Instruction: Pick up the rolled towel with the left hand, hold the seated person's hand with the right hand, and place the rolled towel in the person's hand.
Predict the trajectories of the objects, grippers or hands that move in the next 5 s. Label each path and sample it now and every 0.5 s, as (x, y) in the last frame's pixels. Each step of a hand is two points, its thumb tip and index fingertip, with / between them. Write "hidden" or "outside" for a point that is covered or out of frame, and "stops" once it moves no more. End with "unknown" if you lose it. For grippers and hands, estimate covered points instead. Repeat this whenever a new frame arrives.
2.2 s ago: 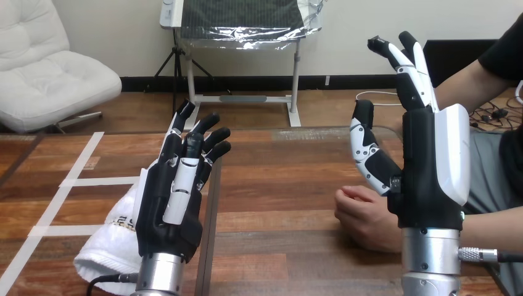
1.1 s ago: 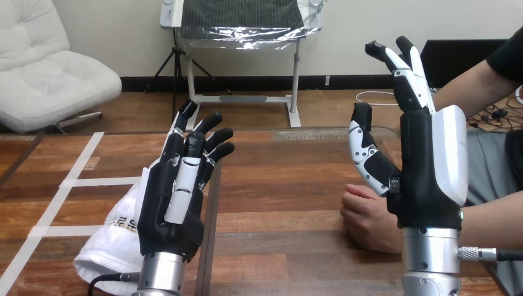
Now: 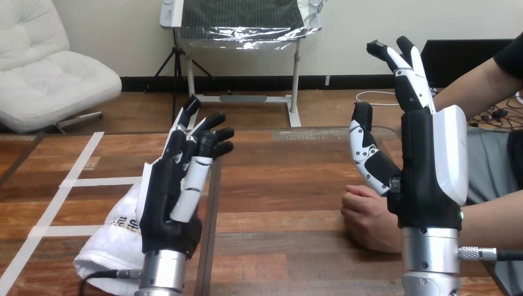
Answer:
left robot hand: (209, 133)/(196, 99) (226, 157)/(194, 112) (241, 187)/(192, 131) (221, 168)/(162, 107) (209, 133)/(154, 62) (199, 138)/(143, 71) (194, 149)/(132, 88) (201, 164)/(136, 109) (211, 178)/(145, 130) (212, 183)/(147, 139) (214, 188)/(150, 148)
right robot hand: (364, 104)/(368, 47) (364, 109)/(369, 52) (364, 115)/(370, 58) (364, 114)/(370, 57) (364, 114)/(370, 56) (365, 114)/(371, 57) (364, 114)/(369, 58) (362, 115)/(366, 60) stops

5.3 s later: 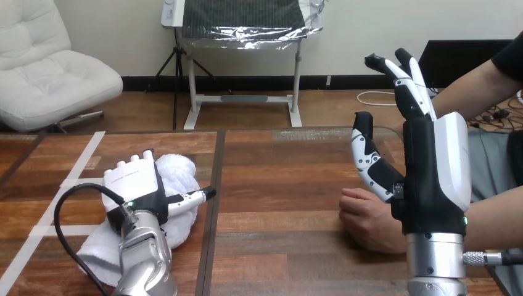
rolled white towel: (141, 220) (141, 220) (140, 220) (140, 221) (140, 222) (141, 223) (146, 222) (167, 216) (188, 211) (200, 202) (206, 191)
left robot hand: (215, 191)/(151, 153) (213, 195)/(150, 155) (208, 202)/(153, 165) (202, 207)/(160, 178) (200, 209)/(162, 178) (198, 212)/(165, 179) (198, 211)/(168, 178) (210, 196)/(175, 171) (221, 182)/(182, 164) (221, 165)/(182, 159) (213, 149)/(180, 151)

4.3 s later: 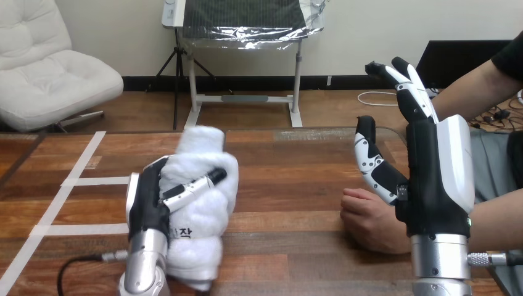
rolled white towel: (198, 206) (204, 196) (209, 182) (204, 171) (202, 161) (211, 160) (226, 168) (234, 172) (237, 171) (239, 171) (241, 173)
left robot hand: (225, 172)/(183, 161) (215, 155)/(181, 155) (210, 141)/(179, 146) (198, 127)/(171, 133) (192, 115)/(167, 121) (200, 112)/(176, 117) (215, 121)/(191, 124) (225, 125)/(200, 129) (228, 126)/(202, 128) (232, 126)/(205, 127) (235, 127)/(207, 129)
right robot hand: (366, 117)/(366, 68) (366, 115)/(366, 65) (368, 114)/(368, 65) (368, 115)/(368, 65) (371, 116)/(371, 66) (374, 120)/(378, 67) (376, 134)/(385, 71) (383, 162)/(394, 86) (399, 192)/(401, 112) (415, 220)/(408, 137) (428, 236)/(413, 157)

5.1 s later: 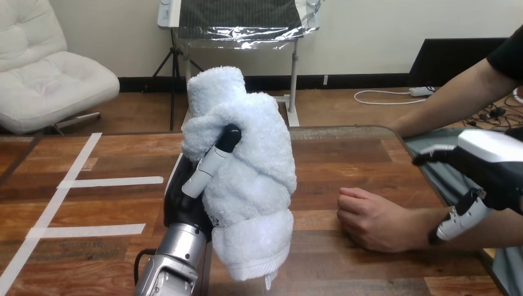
left robot hand: (235, 128)/(207, 129) (234, 128)/(206, 130) (231, 128)/(204, 129) (231, 129)/(204, 131) (230, 131)/(204, 132) (230, 131)/(204, 132) (229, 129)/(203, 131) (228, 128)/(202, 129) (226, 126)/(200, 128) stops
right robot hand: (431, 240)/(413, 161) (442, 250)/(419, 177) (449, 259)/(421, 186) (455, 263)/(426, 193) (458, 266)/(430, 198) (456, 267)/(432, 201) (454, 268)/(430, 205) (455, 270)/(429, 207) (455, 271)/(427, 209) (454, 272)/(426, 210) (447, 272)/(424, 212)

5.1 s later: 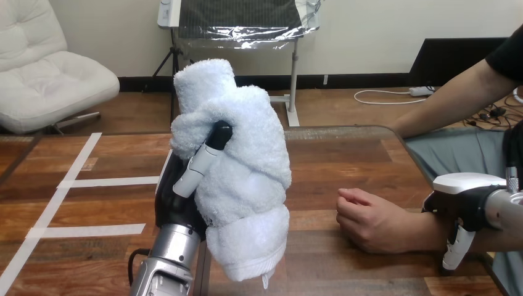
rolled white towel: (234, 170) (233, 170) (233, 170) (231, 171) (229, 172) (223, 175) (225, 182) (232, 182) (240, 182) (248, 177) (256, 169)
left robot hand: (224, 123)/(198, 125) (224, 123)/(198, 125) (224, 124)/(197, 125) (222, 125)/(196, 126) (220, 126)/(194, 128) (215, 130)/(190, 132) (221, 138)/(195, 141) (232, 139)/(204, 143) (243, 140)/(214, 144) (254, 135)/(224, 140) (263, 127)/(234, 133)
right robot hand: (446, 272)/(423, 212) (443, 272)/(424, 212) (441, 271)/(425, 212) (440, 271)/(425, 211) (440, 270)/(426, 210) (438, 269)/(425, 209) (435, 264)/(425, 205) (431, 253)/(424, 194) (427, 241)/(423, 182) (422, 226)/(420, 165) (415, 207)/(417, 144)
person's hand: (338, 191)/(338, 203) (339, 191)/(338, 203) (339, 192)/(338, 204) (339, 192)/(338, 203) (338, 191)/(337, 203) (338, 191)/(337, 203) (337, 191)/(337, 203) (337, 174)/(327, 186) (336, 157)/(317, 170) (331, 135)/(306, 144) (323, 114)/(296, 117)

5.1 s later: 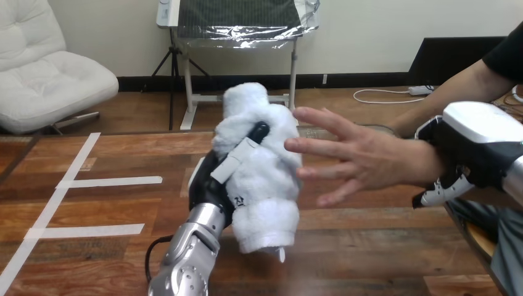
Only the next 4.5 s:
rolled white towel: (258, 168) (270, 170) (286, 171) (287, 182) (287, 193) (288, 201) (288, 200) (289, 200) stops
left robot hand: (265, 125)/(236, 132) (277, 126)/(248, 134) (297, 128)/(266, 136) (297, 139)/(267, 145) (297, 151)/(268, 155) (298, 159)/(269, 163) (298, 157)/(270, 162) (299, 156)/(271, 162) stops
right robot hand: (413, 203)/(416, 140) (413, 196)/(417, 132) (410, 193)/(414, 128) (411, 197)/(415, 133) (411, 201)/(415, 138) stops
person's hand: (322, 110)/(293, 112) (320, 106)/(287, 114) (318, 108)/(276, 117) (315, 124)/(274, 129) (313, 140)/(271, 141) (311, 153)/(269, 151) (311, 152)/(272, 149) (311, 152)/(274, 148) stops

